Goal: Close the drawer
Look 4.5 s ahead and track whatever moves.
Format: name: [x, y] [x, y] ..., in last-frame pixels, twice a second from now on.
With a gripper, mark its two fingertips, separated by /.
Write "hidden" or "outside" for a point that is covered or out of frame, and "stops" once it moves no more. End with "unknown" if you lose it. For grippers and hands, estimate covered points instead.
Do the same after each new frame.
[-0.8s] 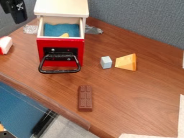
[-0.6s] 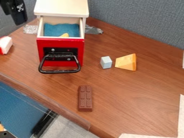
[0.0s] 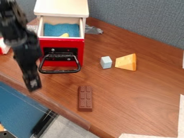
red drawer with black handle: [61, 43] [61, 43] [61, 43] [62, 41] [62, 36] [61, 30] [61, 26] [62, 25] stops
black robot gripper: [36, 90]/[34, 86] [44, 103]/[44, 99] [54, 107]/[54, 103] [65, 96]/[65, 92] [70, 85]/[69, 82] [67, 78]/[66, 75] [66, 68]/[64, 65] [68, 64]/[66, 62] [66, 62]/[64, 59] [55, 50]/[54, 48]

